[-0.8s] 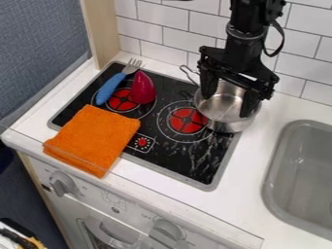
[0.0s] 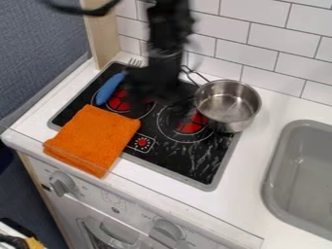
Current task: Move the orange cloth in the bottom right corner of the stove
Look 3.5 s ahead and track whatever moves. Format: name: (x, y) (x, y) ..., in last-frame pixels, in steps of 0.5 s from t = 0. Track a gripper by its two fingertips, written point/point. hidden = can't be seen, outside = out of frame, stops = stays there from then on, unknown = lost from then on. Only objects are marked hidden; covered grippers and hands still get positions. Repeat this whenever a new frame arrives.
orange cloth: (92, 140) (92, 140) (92, 140) (96, 141) (115, 143) (134, 145) (157, 153) (176, 160)
black robot gripper: (136, 108)/(175, 124) (99, 124)/(132, 134) (87, 108)/(118, 115) (96, 118)/(128, 125) (117, 124)/(150, 131) (138, 130)/(173, 137) (168, 134)/(207, 144) (194, 138)/(236, 150)

